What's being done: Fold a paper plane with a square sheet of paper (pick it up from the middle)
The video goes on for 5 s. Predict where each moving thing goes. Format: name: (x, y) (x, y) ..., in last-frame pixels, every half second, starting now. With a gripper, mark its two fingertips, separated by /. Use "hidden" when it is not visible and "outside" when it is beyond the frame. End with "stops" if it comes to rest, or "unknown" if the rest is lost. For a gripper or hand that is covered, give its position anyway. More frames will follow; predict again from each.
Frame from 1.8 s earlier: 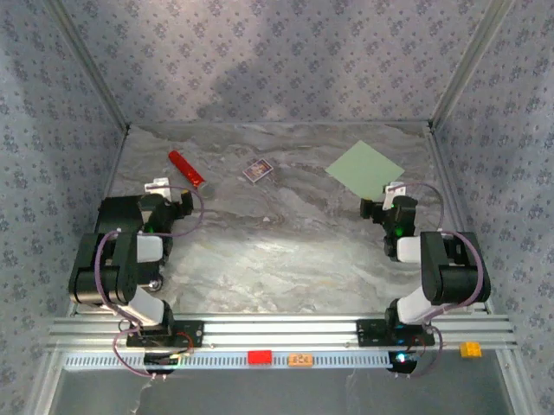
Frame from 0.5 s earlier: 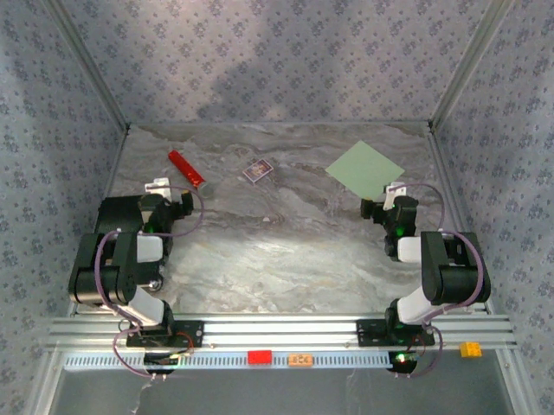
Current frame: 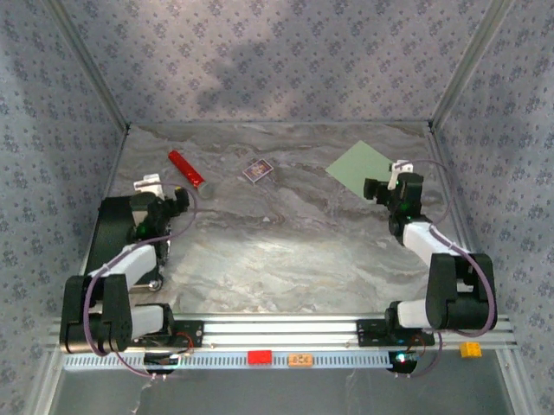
light green paper sheet: (365, 171) (365, 171) (365, 171) (359, 177) (345, 190) (328, 206) (311, 222) (308, 221) (299, 227) (290, 233) (281, 239)
robot's left gripper: (147, 194)/(178, 188) (161, 192)/(186, 179) (208, 192)/(233, 185) (212, 196)/(238, 190) (197, 200)/(225, 194) (192, 205)/(219, 197) (194, 209)/(220, 201) (198, 214)/(224, 206) (201, 215)/(226, 207) (210, 219)/(235, 213) (234, 220)/(258, 218)
robot's right gripper: (372, 180)/(403, 183) (356, 170)/(377, 182) (346, 161)/(366, 174) (342, 171)/(363, 184) (319, 199)/(343, 206) (295, 231)/(319, 231) (306, 219)/(330, 224) (303, 219)/(326, 226) (285, 231)/(307, 233) (276, 235)/(299, 241) (299, 223)/(322, 233)

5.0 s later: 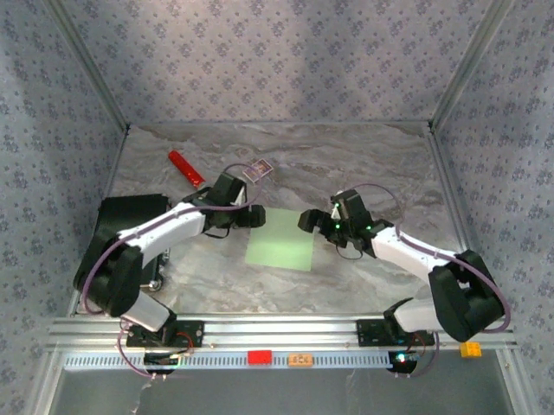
light green paper sheet: (281, 239) (281, 239) (281, 239) (281, 239) (281, 239) (281, 239) (281, 238) (280, 238) (282, 236) (292, 231) (303, 225)
robot's left gripper: (235, 220)/(259, 218) (260, 224)/(285, 226) (267, 232)/(293, 237) (267, 234)/(293, 238) (266, 233)/(293, 238) (266, 234)/(292, 238) (266, 234)/(292, 238) (266, 234)/(291, 238) (269, 234)/(288, 237) (280, 235)/(289, 236) (299, 222)/(306, 220)
robot's right gripper: (301, 223)/(324, 234) (317, 230)/(340, 242) (320, 229)/(343, 242) (320, 228)/(343, 241) (321, 231)/(344, 244) (321, 231)/(344, 244) (321, 231)/(344, 244) (321, 231)/(344, 244) (321, 231)/(344, 244) (323, 230)/(346, 243) (332, 226)/(355, 241)

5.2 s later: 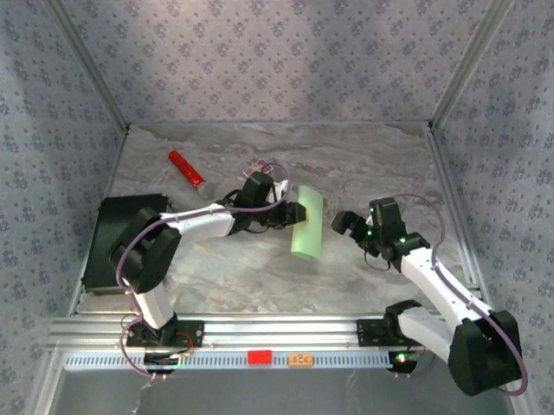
light green paper sheet: (307, 223) (308, 230) (304, 236) (302, 238) (299, 239) (299, 238) (296, 239) stops
robot's left gripper: (301, 221)/(308, 218) (306, 225)/(311, 221) (295, 236)/(304, 231) (283, 237)/(298, 234) (280, 237)/(293, 235) (278, 234)/(290, 232) (276, 236)/(288, 235) (275, 236)/(288, 234) (279, 235)/(294, 233) (279, 238)/(291, 236) (278, 238)/(289, 236)
robot's right gripper: (336, 223)/(359, 239) (336, 219)/(359, 234) (333, 220)/(355, 235) (329, 222)/(351, 237) (323, 224)/(345, 239) (312, 229)/(329, 239) (305, 236)/(313, 240) (303, 244)/(306, 245) (303, 244)/(306, 245) (302, 243)/(306, 244) (322, 221)/(329, 226)

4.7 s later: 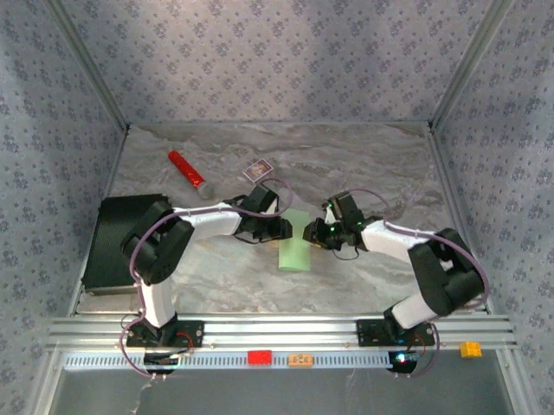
robot's right gripper: (304, 237)/(310, 240) (327, 230)/(335, 235) (327, 231)/(336, 236) (327, 232)/(335, 237) (326, 233)/(334, 238) (325, 233)/(334, 238) (324, 235)/(333, 240) (323, 236)/(331, 241) (322, 237)/(331, 242) (321, 237)/(329, 242) (317, 237)/(325, 241)

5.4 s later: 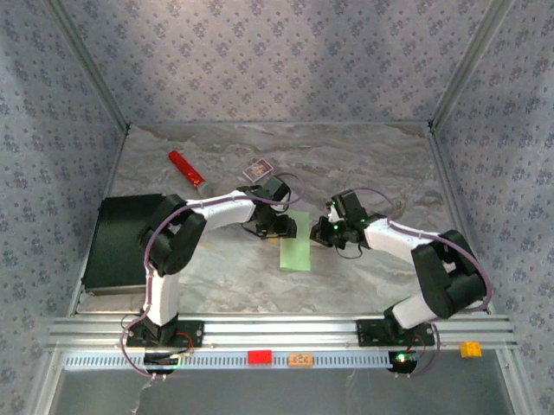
robot's left gripper: (277, 239)/(291, 238) (277, 239)/(291, 239) (277, 240)/(291, 239) (276, 231)/(291, 230) (297, 227)/(297, 227) (294, 235)/(294, 235) (289, 239)/(289, 239) (289, 229)/(289, 229) (287, 226)/(287, 226) (286, 222)/(286, 222) (281, 212)/(281, 212)
robot's right gripper: (311, 237)/(311, 238) (301, 239)/(302, 239) (299, 241)/(300, 241) (304, 240)/(305, 240) stops

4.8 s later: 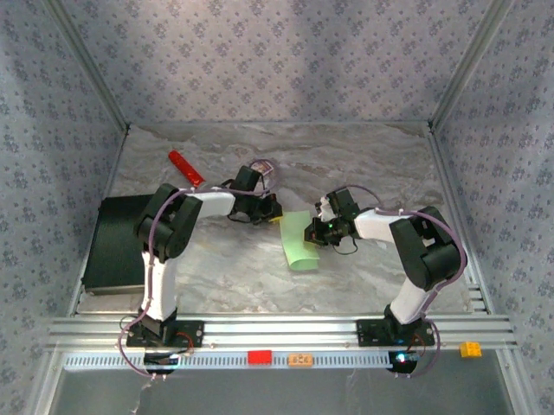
robot's left gripper: (282, 216)/(282, 216) (278, 209)/(278, 209) (289, 217)/(289, 217) (291, 243)/(292, 243) (288, 245)/(289, 245) (289, 243)/(290, 243) (285, 253)/(286, 253) (288, 250)/(290, 250) (286, 259)/(288, 259) (283, 260)/(284, 259) (289, 262)/(290, 262)

